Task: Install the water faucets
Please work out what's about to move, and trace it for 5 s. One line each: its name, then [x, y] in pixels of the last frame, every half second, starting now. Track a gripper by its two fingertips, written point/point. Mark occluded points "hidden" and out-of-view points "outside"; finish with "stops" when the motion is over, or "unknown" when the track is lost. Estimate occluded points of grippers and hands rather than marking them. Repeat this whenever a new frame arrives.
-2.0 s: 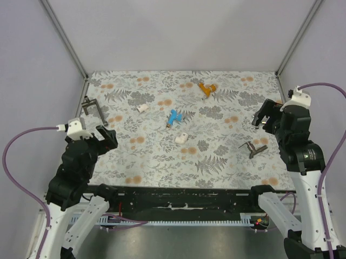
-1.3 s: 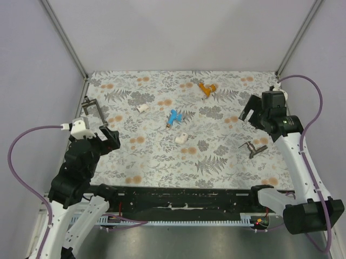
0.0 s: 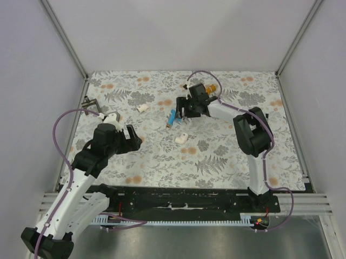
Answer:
blue faucet: [174, 118] [171, 118] [171, 118] [179, 123] [183, 124] [185, 124] [186, 115] [190, 112] [195, 114] stops
robot's left gripper: [124, 143]/[140, 141] [126, 144]/[142, 142] [128, 145]/[144, 142] [128, 145]/[144, 142] [128, 144]/[143, 141] [134, 142]/[148, 138] [153, 128]/[163, 124] [172, 120]/[180, 118] [182, 117]/[186, 117] [183, 116]/[187, 115] [187, 117]/[187, 117]
robot's right gripper: [176, 117]/[188, 116] [173, 122]/[182, 119] [177, 124]/[182, 122] [185, 131]/[197, 130] [183, 124]/[194, 120] [188, 128]/[194, 126] [187, 118]/[194, 116] [188, 119]/[194, 118] [192, 122]/[199, 120] stops

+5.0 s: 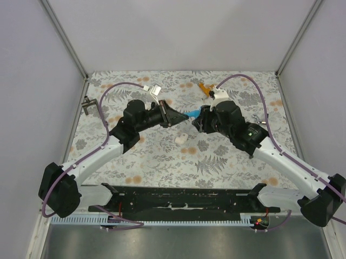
blue faucet: [196, 114] [180, 105] [184, 107] [188, 109] [191, 110] [208, 117] [218, 123] [222, 128] [224, 130] [223, 132] [217, 129]
robot's left gripper: [186, 116]/[187, 116] [170, 106]/[170, 107] [173, 108]/[173, 109] [178, 107]/[178, 109] [178, 108]/[178, 109] [167, 109]/[176, 110] [169, 137]/[180, 139] [171, 142]/[183, 145] [175, 138]/[186, 141] [176, 139]/[184, 141] [174, 128]/[180, 133]
robot's right gripper: [194, 122]/[201, 121] [186, 119]/[198, 116] [186, 111]/[190, 107] [185, 107]/[186, 104] [185, 107]/[185, 105] [202, 108]/[205, 107] [216, 124]/[221, 123] [219, 125]/[224, 124] [220, 126]/[224, 125] [220, 129]/[224, 128] [213, 126]/[217, 124]

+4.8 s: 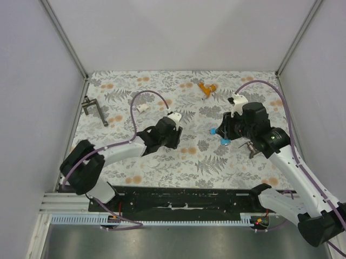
blue faucet: [222, 133] [213, 124] [207, 127] [204, 128] [201, 126] [200, 125] [200, 125] [201, 122] [204, 118] [202, 117] [198, 119]
robot's left gripper: [171, 138]/[179, 141] [175, 129]/[179, 137] [181, 131]/[184, 141] [183, 132]/[185, 142] [180, 128]/[183, 138] [179, 126]/[184, 135] [181, 127]/[186, 135] [170, 119]/[175, 127] [180, 127]/[180, 136] stops
robot's right gripper: [217, 131]/[221, 130] [207, 122]/[210, 118] [201, 131]/[202, 126] [198, 132]/[199, 127] [195, 128]/[196, 123] [191, 123]/[194, 121] [194, 122]/[198, 121] [193, 121]/[196, 118] [198, 118]/[199, 112] [198, 121]/[197, 115] [195, 122]/[193, 115]

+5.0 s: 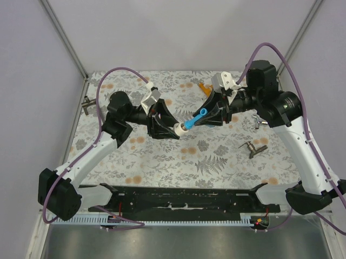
blue faucet: [198, 119] [197, 120] [196, 120] [197, 120] [198, 120] [197, 118] [197, 116] [196, 111] stops
white elbow fitting: [180, 129] [180, 130] [180, 131] [181, 131] [182, 130] [182, 128] [180, 126] [179, 121] [179, 120] stops
robot's left gripper: [183, 128]/[180, 136] [182, 129]/[179, 137] [182, 130]/[179, 138] [182, 129]/[180, 138] [184, 129]/[184, 138] [184, 125]/[185, 134] [181, 122]/[183, 132] [180, 117]/[183, 127] [178, 114]/[184, 123] [177, 112]/[183, 120] [174, 114]/[181, 120]
robot's right gripper: [195, 122]/[193, 115] [194, 123]/[192, 116] [192, 124]/[191, 118] [192, 123]/[191, 117] [191, 122]/[191, 116] [191, 118]/[192, 113] [189, 116]/[189, 111] [189, 111]/[190, 107] [188, 106]/[190, 103] [190, 104]/[193, 103] [190, 105]/[193, 105]

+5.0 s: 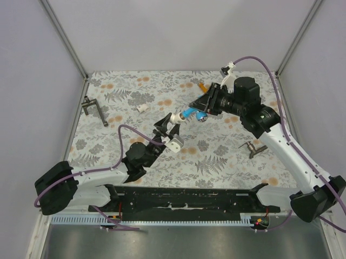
blue faucet: [194, 110] [191, 116] [188, 123] [189, 129] [194, 131] [202, 132] [211, 135] [214, 138] [217, 138] stops
white elbow fitting: [176, 119] [174, 125] [172, 132] [173, 137] [181, 148] [187, 154] [188, 154] hidden hidden hidden hidden
robot's left gripper: [173, 114]/[181, 120] [171, 121]/[177, 127] [169, 129]/[175, 135] [168, 133]/[176, 140] [166, 132]/[175, 138] [166, 130]/[176, 134] [176, 156]/[184, 158] [178, 154]/[191, 156] [176, 159]/[191, 161] [178, 157]/[193, 159] [179, 156]/[190, 157]
robot's right gripper: [190, 105]/[193, 106] [187, 111]/[190, 112] [185, 119]/[188, 120] [186, 123]/[189, 125] [190, 128]/[193, 130] [197, 125]/[200, 126] [208, 129]/[211, 129] [211, 132]/[215, 132] [214, 131]/[217, 131] stops

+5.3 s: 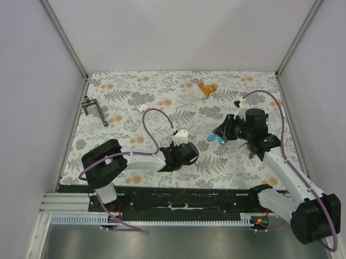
blue faucet: [218, 138] [212, 128] [204, 112] [195, 104] [193, 101] [192, 100] [189, 99] [189, 102] [189, 105] [190, 108] [188, 110]
white elbow fitting: hidden hidden [172, 122] [176, 113] [176, 111] [176, 110] [174, 108] [173, 110] [171, 111] [170, 113] [167, 114]
robot's left gripper: [181, 155]/[186, 155] [163, 142]/[169, 141] [172, 127]/[176, 126] [175, 122]/[179, 119] [175, 118]/[178, 115] [174, 119]/[177, 116] [172, 115]/[175, 113] [171, 114]/[174, 112] [169, 116]/[174, 116] [167, 120]/[172, 121] [159, 120]/[175, 125]
robot's right gripper: [214, 131]/[218, 131] [207, 124]/[210, 123] [200, 99]/[202, 96] [188, 102]/[189, 97] [187, 101]/[188, 96] [185, 102]/[186, 97] [184, 98]/[185, 94] [183, 95]/[186, 94] [187, 99]/[190, 101] [190, 101]/[192, 104] [190, 102]/[191, 105]

